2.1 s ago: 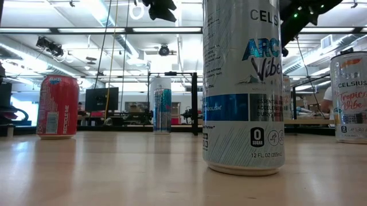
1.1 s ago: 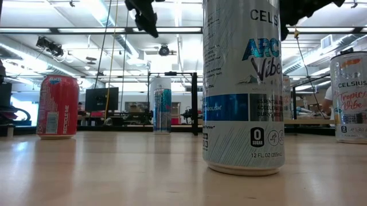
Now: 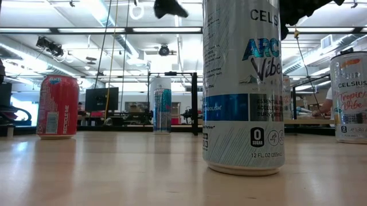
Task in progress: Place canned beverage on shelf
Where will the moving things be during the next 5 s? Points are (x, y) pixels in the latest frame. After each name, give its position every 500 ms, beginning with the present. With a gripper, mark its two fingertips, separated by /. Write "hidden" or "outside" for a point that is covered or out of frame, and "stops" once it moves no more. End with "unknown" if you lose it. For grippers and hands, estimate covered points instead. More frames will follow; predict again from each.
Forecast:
robot's left gripper: (188, 16)/outside (196, 12)/outside (192, 18)/outside (199, 13)/outside (197, 15)/outside (160, 40)/(164, 21) (147, 44)/(148, 25) (123, 49)/(126, 40) (110, 47)/(111, 41) (80, 57)/(80, 52) (66, 80)/(69, 79)
robot's right gripper: (258, 23)/(255, 37) (259, 26)/(256, 39) (259, 30)/(256, 43) (259, 30)/(256, 43) (261, 32)/(258, 45) (259, 36)/(256, 49) (258, 41)/(255, 53) (265, 39)/(261, 52) (275, 25)/(270, 40) (277, 27)/(271, 42) (275, 28)/(270, 42)

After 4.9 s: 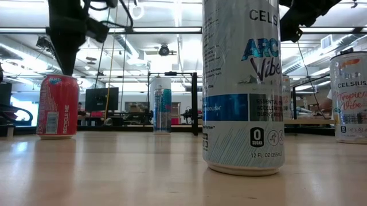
red soda can: (58, 107) (60, 107) (61, 107) (62, 107) (69, 104) (84, 96) (118, 79) (166, 56) (207, 42) (217, 60) (217, 71)
robot's left gripper: (68, 77)/(70, 76) (67, 80)/(70, 77) (71, 78)/(77, 71) (57, 94)/(63, 89) (66, 96)/(70, 90) (73, 95)/(73, 88) (130, 52)/(132, 39) (170, 23)/(174, 16) (200, 37)/(205, 32) (212, 52)/(212, 51) (214, 63)/(211, 63)

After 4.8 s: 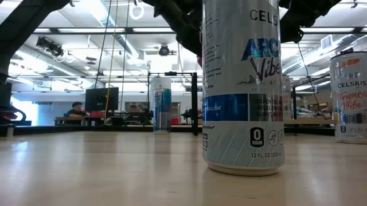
red soda can: (216, 66) (217, 77) (217, 86) (216, 91) (215, 93) (213, 92) (212, 91) (212, 94) stops
robot's left gripper: (212, 59)/(209, 59) (215, 72)/(212, 71) (214, 83)/(213, 83) (213, 90)/(212, 90) (212, 90)/(212, 90) (210, 88)/(210, 87) (210, 86)/(210, 84) (209, 87)/(210, 84) (210, 91)/(212, 88) stops

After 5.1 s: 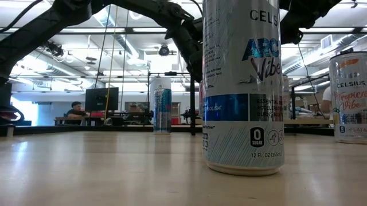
robot's left gripper: (211, 91)/(213, 88) (210, 91)/(213, 88) (211, 91)/(214, 88) (213, 90)/(216, 88) (211, 91)/(215, 88) (211, 91)/(214, 88) (218, 87)/(222, 85) (215, 88)/(221, 86) (213, 88)/(219, 87) stops

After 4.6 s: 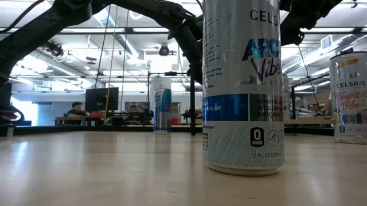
robot's left gripper: (211, 89)/(220, 86) (212, 88)/(221, 85) (221, 80)/(231, 77) (222, 63)/(234, 55) (215, 33)/(224, 21) (205, 14)/outside (195, 6)/outside (193, 9)/outside (193, 9)/outside (192, 10)/outside (190, 13)/outside
robot's right gripper: (275, 34)/(272, 47) (275, 34)/(272, 47) (275, 33)/(272, 47) (268, 35)/(266, 48) (248, 38)/(246, 49) (227, 39)/(226, 48) (213, 70)/(215, 71) (210, 84)/(214, 86) (211, 84)/(214, 86) (214, 86)/(220, 88) (217, 86)/(227, 87)

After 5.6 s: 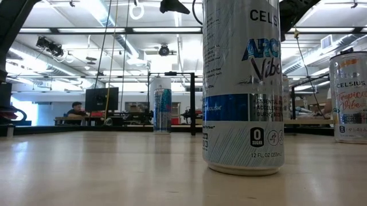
robot's right gripper: (223, 84)/(236, 85) (225, 84)/(238, 85) (225, 85)/(239, 87) (224, 85)/(238, 87) (221, 84)/(236, 86) (216, 82)/(232, 84) (214, 57)/(222, 64) (223, 72)/(229, 76) (222, 80)/(227, 85) (224, 85)/(229, 87) (224, 86)/(229, 88)

